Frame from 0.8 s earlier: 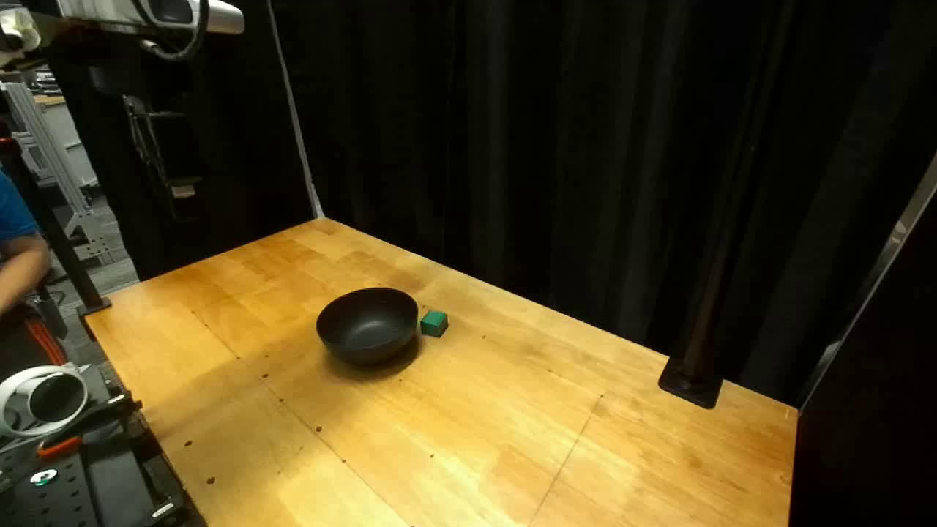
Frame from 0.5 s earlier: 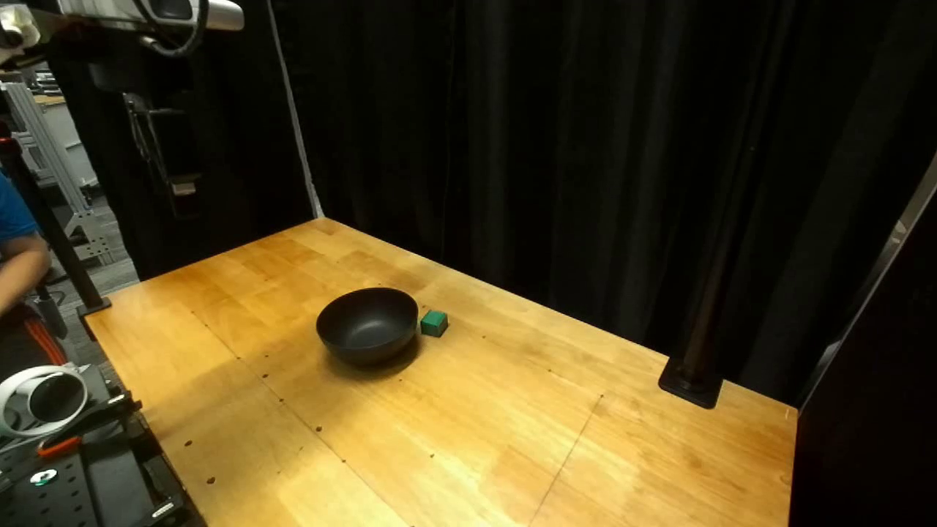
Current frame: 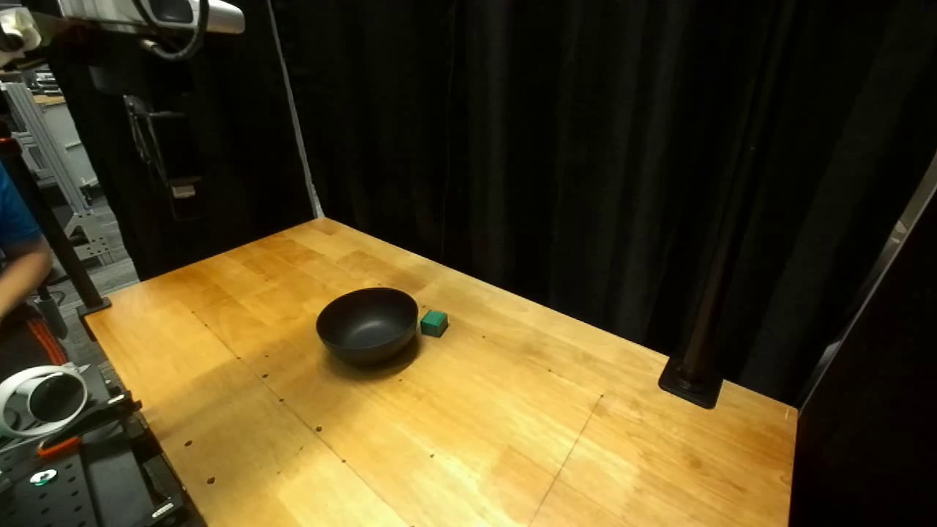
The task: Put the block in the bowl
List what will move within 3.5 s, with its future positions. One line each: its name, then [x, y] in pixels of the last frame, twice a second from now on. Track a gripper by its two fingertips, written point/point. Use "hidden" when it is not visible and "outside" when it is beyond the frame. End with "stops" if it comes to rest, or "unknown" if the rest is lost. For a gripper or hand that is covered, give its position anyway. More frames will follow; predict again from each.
green block: [433, 324] [433, 324] [433, 324] [433, 324] [434, 325] [436, 327] [433, 329] [432, 290]
gripper: [190, 217]/[171, 196] [312, 253]/[288, 230] [415, 278]/[389, 257] [456, 300]/[432, 279] [456, 328]/[434, 306] [453, 341]/[434, 320] [442, 343]/[433, 331] [456, 300]/[446, 288]

